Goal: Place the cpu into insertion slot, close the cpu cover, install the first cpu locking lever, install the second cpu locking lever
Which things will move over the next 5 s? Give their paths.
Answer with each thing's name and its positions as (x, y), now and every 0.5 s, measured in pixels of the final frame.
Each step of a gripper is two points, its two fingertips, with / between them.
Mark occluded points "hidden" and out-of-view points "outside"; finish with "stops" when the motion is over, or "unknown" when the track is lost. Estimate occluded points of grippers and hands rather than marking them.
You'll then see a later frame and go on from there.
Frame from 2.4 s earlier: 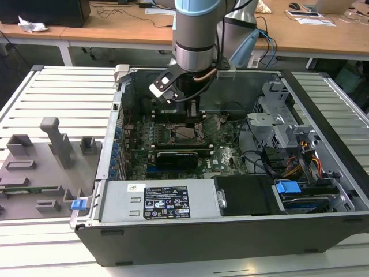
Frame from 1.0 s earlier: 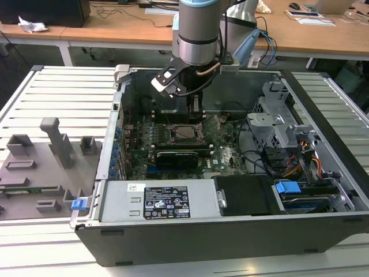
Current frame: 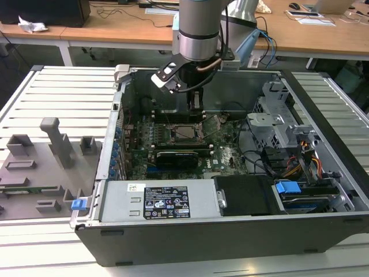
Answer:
gripper: (192, 121)/(192, 121) (193, 120)/(193, 120) (193, 119)/(193, 119) (193, 118)/(193, 117) (197, 118)/(197, 117) (203, 118)/(203, 117) (210, 119)/(210, 118) (211, 119)/(211, 119) (212, 119)/(212, 119) (215, 120)/(215, 119) (222, 120)/(222, 119)

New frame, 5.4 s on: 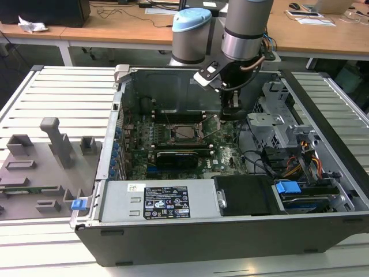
gripper: (225, 120)/(225, 120) (227, 122)/(227, 122) (225, 123)/(225, 123) (223, 123)/(223, 123) (221, 123)/(220, 123) (220, 123)/(220, 123) (220, 123)/(220, 123) (219, 123)/(219, 123) (217, 123)/(217, 123) (215, 123)/(215, 123) (214, 123)/(214, 123)

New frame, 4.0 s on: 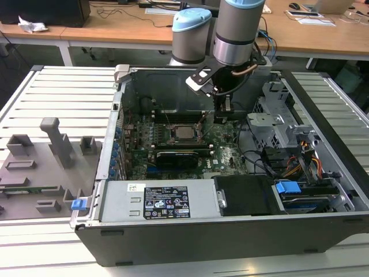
metal CPU socket cover: (206, 124) (205, 124) (204, 123) (202, 123) (202, 123) (201, 123) (200, 123) (199, 123) (197, 124) (193, 125) (191, 126)
gripper: (217, 123)/(217, 123) (215, 123)/(215, 123) (214, 123)/(214, 123) (212, 123)/(212, 123) (211, 123)/(211, 123) (209, 123)/(209, 123) (208, 123)/(208, 123) (207, 123)/(207, 123) (205, 123)/(205, 123) (202, 123)/(202, 123) (195, 127)/(195, 127)

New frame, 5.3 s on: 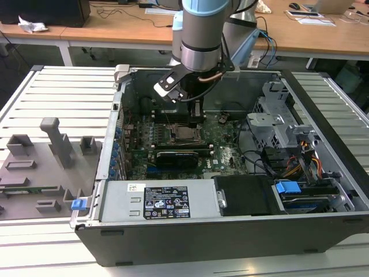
gripper: (191, 128)/(191, 128) (185, 128)/(185, 128) (179, 131)/(179, 131) (179, 133)/(179, 133) (179, 134)/(179, 134) (180, 133)/(180, 133) (182, 132)/(182, 132) (184, 132)/(184, 132) stops

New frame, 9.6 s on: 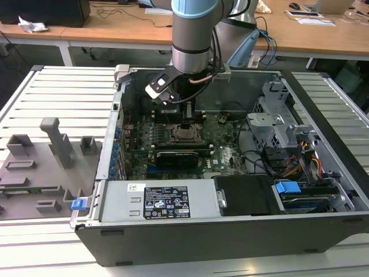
gripper: (185, 129)/(185, 129) (185, 128)/(185, 128) (185, 128)/(185, 128) (185, 128)/(185, 127) (185, 127)/(185, 127) (185, 126)/(185, 126) (186, 125)/(186, 125) (186, 124)/(186, 124) (186, 124)/(186, 124) (186, 122)/(186, 122) (187, 117)/(187, 117)

